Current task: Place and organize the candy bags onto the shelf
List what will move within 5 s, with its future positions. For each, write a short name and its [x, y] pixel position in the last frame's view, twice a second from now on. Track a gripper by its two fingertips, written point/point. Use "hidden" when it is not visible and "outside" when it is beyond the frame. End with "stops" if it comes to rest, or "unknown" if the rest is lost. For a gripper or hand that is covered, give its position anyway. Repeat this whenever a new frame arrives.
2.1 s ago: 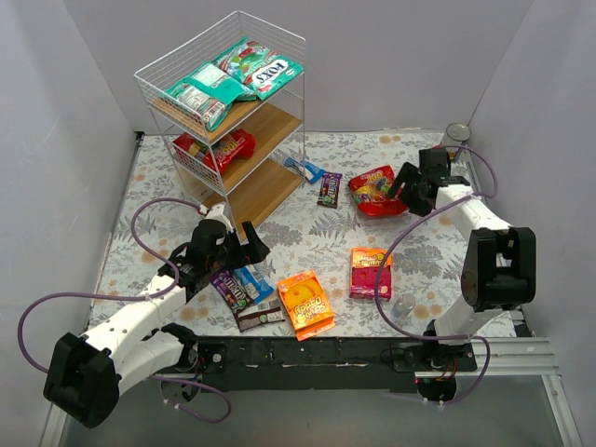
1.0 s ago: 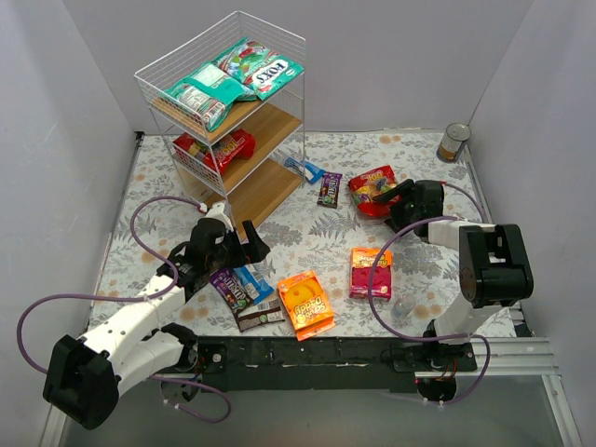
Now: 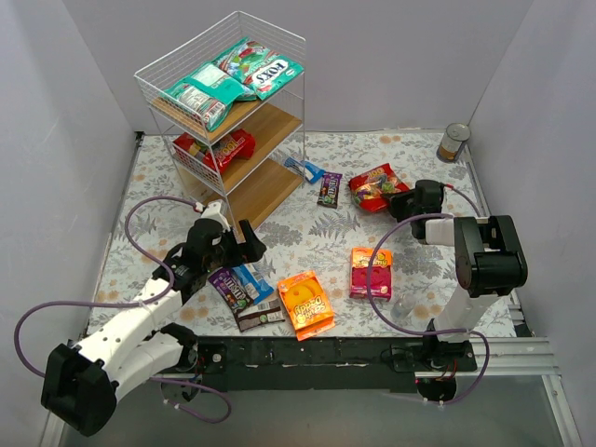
red candy bag: [378, 188] [372, 169] [363, 146] [319, 126] [295, 123] [278, 124] [268, 119] [264, 115] stops
robot's left gripper: [236, 252]/[265, 246] [234, 252]/[263, 246] [232, 252]/[262, 245] [230, 252]/[259, 244] [228, 252]/[257, 244] [228, 252]/[257, 244] [226, 252]/[255, 243] stops
robot's right gripper: [385, 196]/[385, 198] [379, 180]/[379, 181] [371, 146]/[372, 148] [328, 126]/[328, 127] [302, 120]/[302, 121] [287, 119]/[287, 120] [267, 110]/[268, 111] [262, 108]/[264, 111] [269, 119]/[274, 125] [268, 116]/[268, 116] [273, 126]/[278, 133]

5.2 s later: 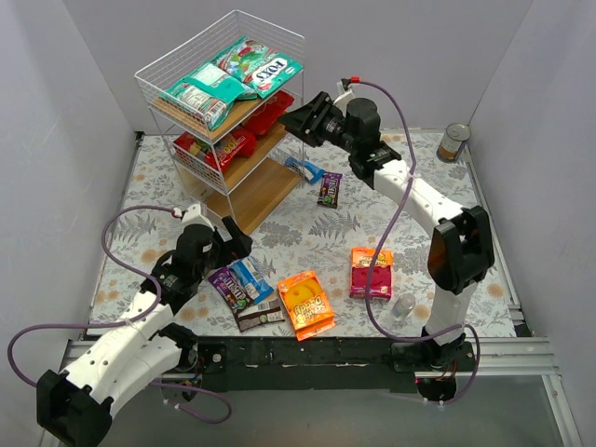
purple M&M's packet: [231, 291] [231, 291] [242, 283] [254, 272] [258, 268] [258, 268] [258, 269] [263, 253] [269, 215] [254, 203] [240, 214]
blue candy packet: [250, 281] [250, 281] [259, 270] [267, 254] [269, 249] [268, 250] [268, 250] [272, 248] stops
robot's left gripper: [221, 249]/[250, 238] [211, 278]/[238, 256] [228, 299]/[251, 277] [259, 281]/[277, 258] [242, 293]/[262, 268] [230, 293]/[251, 268] [221, 285]/[241, 262] [213, 279]/[235, 257] [205, 273]/[228, 251] [185, 260]/[209, 234] [182, 259]/[206, 232]
robot's right gripper: [279, 118]/[286, 126] [313, 163]/[327, 168] [306, 228]/[321, 231] [310, 242]/[325, 243] [293, 263]/[307, 262] [276, 264]/[287, 265] [270, 268]/[272, 269] [273, 253]/[273, 253] [283, 197]/[283, 197] [267, 203]/[267, 203] [253, 229]/[253, 229]

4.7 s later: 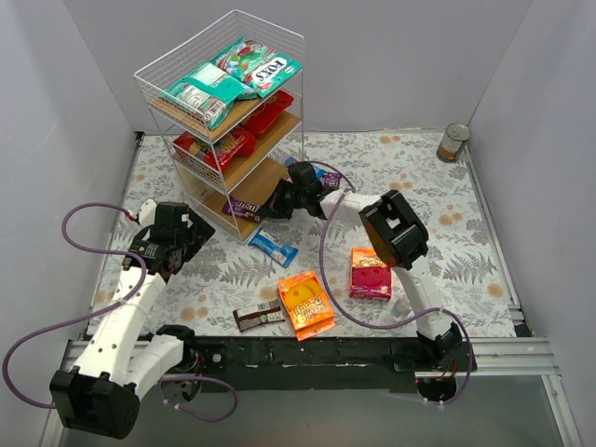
purple M&M's packet: [242, 210] [238, 216] stops
blue candy packet: [273, 248] [273, 248] [273, 248] [273, 248] [273, 248] [273, 248] [273, 248] [272, 248] [269, 246] [268, 247] [280, 231]
robot's left gripper: [183, 257]/[207, 231] [182, 259]/[206, 233] [182, 259]/[206, 233] [182, 260]/[206, 234] [187, 261]/[211, 235] [207, 262]/[231, 240] [213, 258]/[237, 237] [213, 259]/[237, 240] [213, 257]/[238, 238] [213, 257]/[238, 238] [214, 264]/[238, 245]
robot's right gripper: [258, 213]/[258, 213] [252, 228]/[252, 228] [243, 221]/[243, 221] [241, 224]/[245, 229] [247, 223]/[256, 234] [291, 227]/[301, 238] [302, 250]/[312, 261] [283, 248]/[292, 259] [276, 244]/[283, 252] [280, 252]/[280, 252] [292, 239]/[292, 239]

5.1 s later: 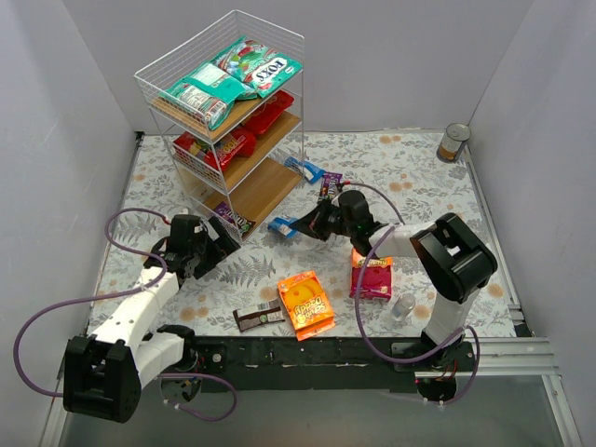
blue candy packet: [284, 226] [258, 187] [254, 202] [249, 207] stops
brown candy packet: [259, 316] [259, 316] [259, 316] [259, 316] [259, 316] [259, 316] [259, 316] [259, 316] [259, 316] [258, 316] [257, 302]
robot's left gripper: [213, 264]/[238, 245] [193, 244]/[220, 223] [181, 242]/[209, 219] [181, 242]/[209, 220] [182, 244]/[209, 222] [184, 247]/[211, 225] [197, 261]/[224, 239] [213, 277]/[237, 254] [212, 281]/[235, 255] [212, 284]/[235, 258] [213, 285]/[237, 260]
robot's right gripper: [291, 225]/[291, 225] [264, 186]/[264, 186] [266, 206]/[266, 206] [261, 212]/[261, 212] [258, 213]/[258, 213] [256, 207]/[266, 217] [273, 212]/[286, 222] [259, 259]/[272, 245] [267, 320]/[271, 298] [266, 325]/[266, 303] [258, 313]/[261, 294]

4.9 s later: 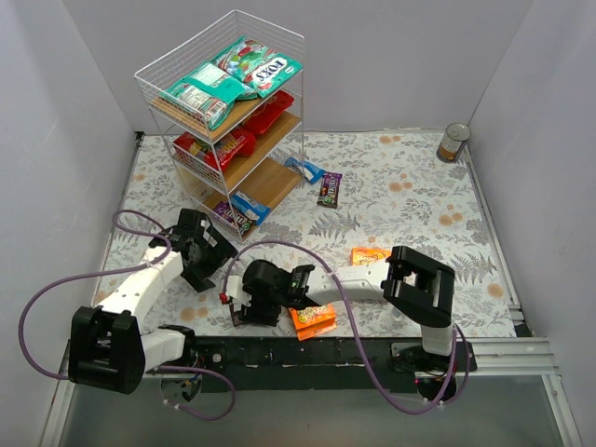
brown candy packet: [255, 314] [262, 276] [262, 269] [262, 268] [261, 268] [259, 268] [260, 264] [275, 245] [276, 198] [265, 178] [264, 191]
robot's left gripper: [213, 284]/[236, 259] [220, 288]/[243, 264] [232, 276]/[251, 257] [238, 274]/[249, 263] [244, 278]/[249, 273] [244, 279]/[249, 274] [243, 280]/[248, 275] [239, 279]/[246, 273] [232, 274]/[241, 267] [219, 266]/[233, 254] [216, 263]/[232, 250]
robot's right gripper: [259, 320]/[260, 300] [262, 279]/[269, 262] [276, 255]/[289, 245] [280, 257]/[294, 259] [275, 269]/[289, 273] [267, 265]/[278, 271] [275, 266]/[275, 266] [290, 239]/[290, 239] [285, 189]/[285, 189] [276, 182]/[276, 182] [278, 196]/[278, 196]

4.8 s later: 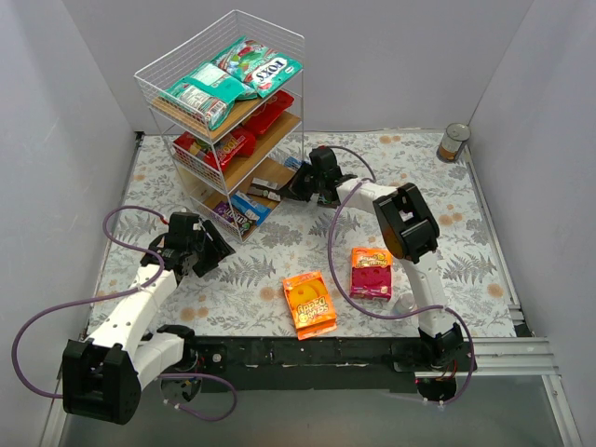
purple M&M's packet: [330, 190] [330, 190] [330, 190] hidden [330, 190] [329, 189] [330, 187] [332, 185] [338, 196] [322, 225] [295, 259]
robot's left gripper: [216, 263]/[232, 251] [215, 263]/[232, 250] [215, 264]/[232, 250] [211, 266]/[235, 247] [210, 265]/[235, 245] [210, 265]/[235, 245] [207, 265]/[233, 245] [207, 264]/[232, 244] [207, 263]/[233, 243] [218, 260]/[242, 242] [229, 267]/[249, 250]
robot's right gripper: [278, 193]/[278, 193] [273, 200]/[273, 200] [268, 198]/[272, 203] [276, 190]/[291, 205] [326, 191]/[339, 208] [324, 194]/[331, 213] [323, 190]/[329, 207] [337, 201]/[337, 202] [348, 210]/[348, 210] [344, 232]/[344, 232] [319, 256]/[319, 256]

